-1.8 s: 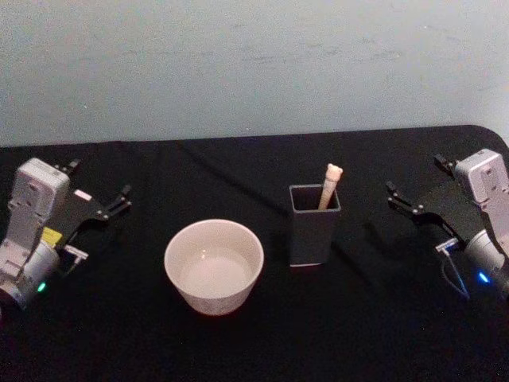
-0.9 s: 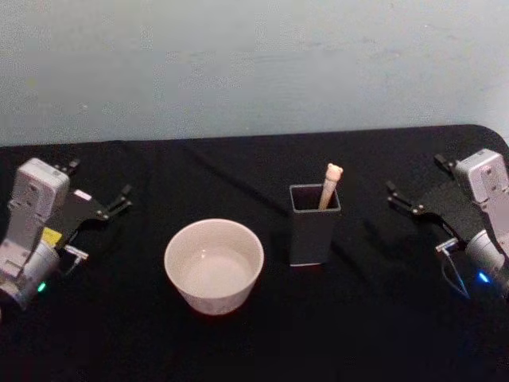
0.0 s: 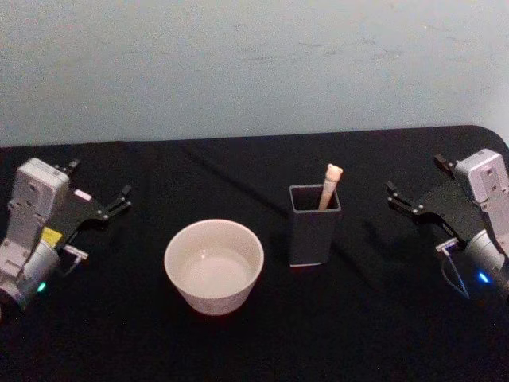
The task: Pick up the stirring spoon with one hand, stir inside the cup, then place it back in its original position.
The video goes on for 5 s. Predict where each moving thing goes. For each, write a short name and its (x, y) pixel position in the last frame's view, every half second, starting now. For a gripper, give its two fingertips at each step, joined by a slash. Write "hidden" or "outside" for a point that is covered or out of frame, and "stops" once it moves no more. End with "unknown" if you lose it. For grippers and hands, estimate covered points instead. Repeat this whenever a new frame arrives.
robot's right gripper: (393, 184)/(439, 159) (397, 189)/(442, 163) (380, 215)/(421, 184) (351, 216)/(388, 183) (331, 195)/(367, 167) (320, 185)/(355, 160) (316, 187)/(351, 162) (316, 187)/(351, 162) (318, 184)/(349, 163) (327, 178)/(341, 169) (331, 177)/(339, 171)

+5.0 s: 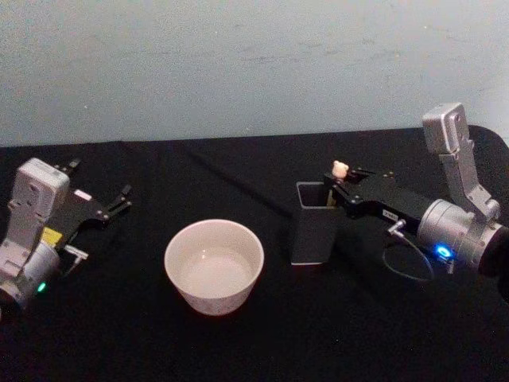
metal spoon with bear-topped handle: (324, 209) (324, 206) (324, 197) (330, 154) (333, 125) (311, 128) (279, 155) (250, 183) (229, 209) (212, 235) (198, 237)
robot's right gripper: (331, 177)/(339, 171) (329, 178)/(337, 172) (328, 162)/(336, 156) (337, 118)/(346, 112) (343, 81)/(352, 76) (315, 82)/(324, 77) (276, 108)/(284, 102) (244, 139)/(251, 132) (221, 171)/(228, 164) (200, 202)/(207, 193) (184, 210)/(191, 201)

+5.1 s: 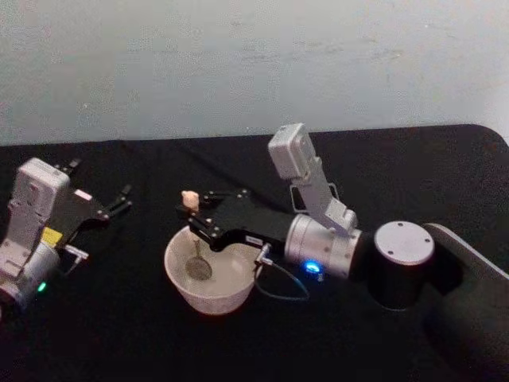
metal spoon with bear-topped handle: (195, 237) (209, 218) (226, 223) (227, 243) (209, 247) (196, 240) (212, 232) (227, 230) (216, 253) (198, 242) (215, 226)
robot's right gripper: (183, 208)/(190, 199) (196, 185)/(204, 177) (217, 193)/(224, 184) (220, 213)/(226, 204) (194, 227)/(201, 216) (181, 203)/(188, 194) (198, 184)/(206, 176) (216, 198)/(223, 189) (204, 224)/(211, 214) (187, 211)/(194, 203) (204, 183)/(211, 176)

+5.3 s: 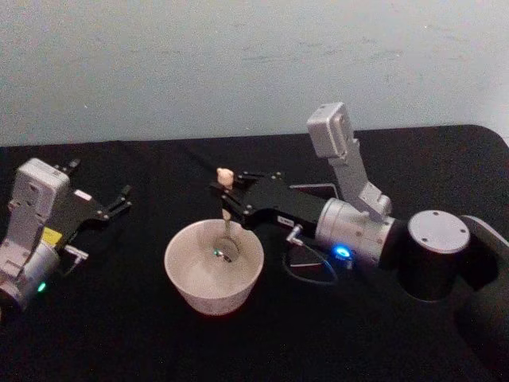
metal spoon with bear-topped handle: (226, 217) (233, 244) (212, 252) (202, 238) (217, 223) (230, 229) (226, 238) (224, 236) (234, 201) (264, 160) (303, 135)
robot's right gripper: (217, 185)/(224, 177) (223, 212)/(230, 203) (198, 224)/(205, 215) (187, 202)/(195, 194) (207, 185)/(215, 178) (226, 201)/(234, 193) (218, 206)/(225, 198) (216, 203)/(224, 195) (229, 166)/(237, 159) (266, 115)/(275, 110) (313, 90)/(322, 85)

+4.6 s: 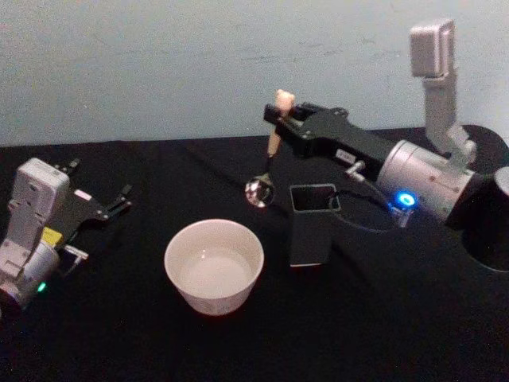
metal spoon with bear-topped handle: (270, 151) (312, 131) (325, 142) (324, 161) (320, 181) (317, 195) (316, 205) (316, 208) (317, 210) stops
robot's right gripper: (276, 107)/(284, 102) (320, 89)/(329, 85) (331, 100)/(340, 96) (328, 122)/(336, 118) (323, 146)/(331, 142) (319, 165)/(328, 162) (319, 173)/(328, 170) (319, 176)/(328, 172) (319, 175)/(328, 172) (311, 177)/(333, 168) (306, 170)/(343, 156)

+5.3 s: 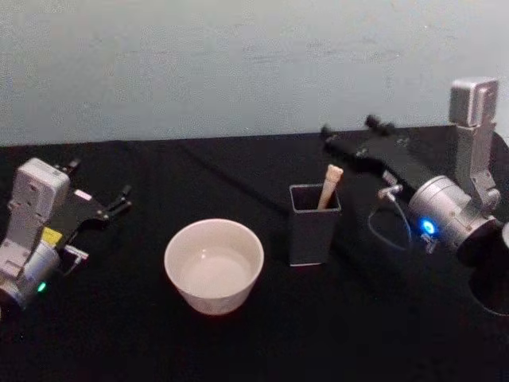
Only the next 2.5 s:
robot's right gripper: (334, 123)/(379, 113) (380, 148)/(431, 140) (372, 181)/(421, 171) stops

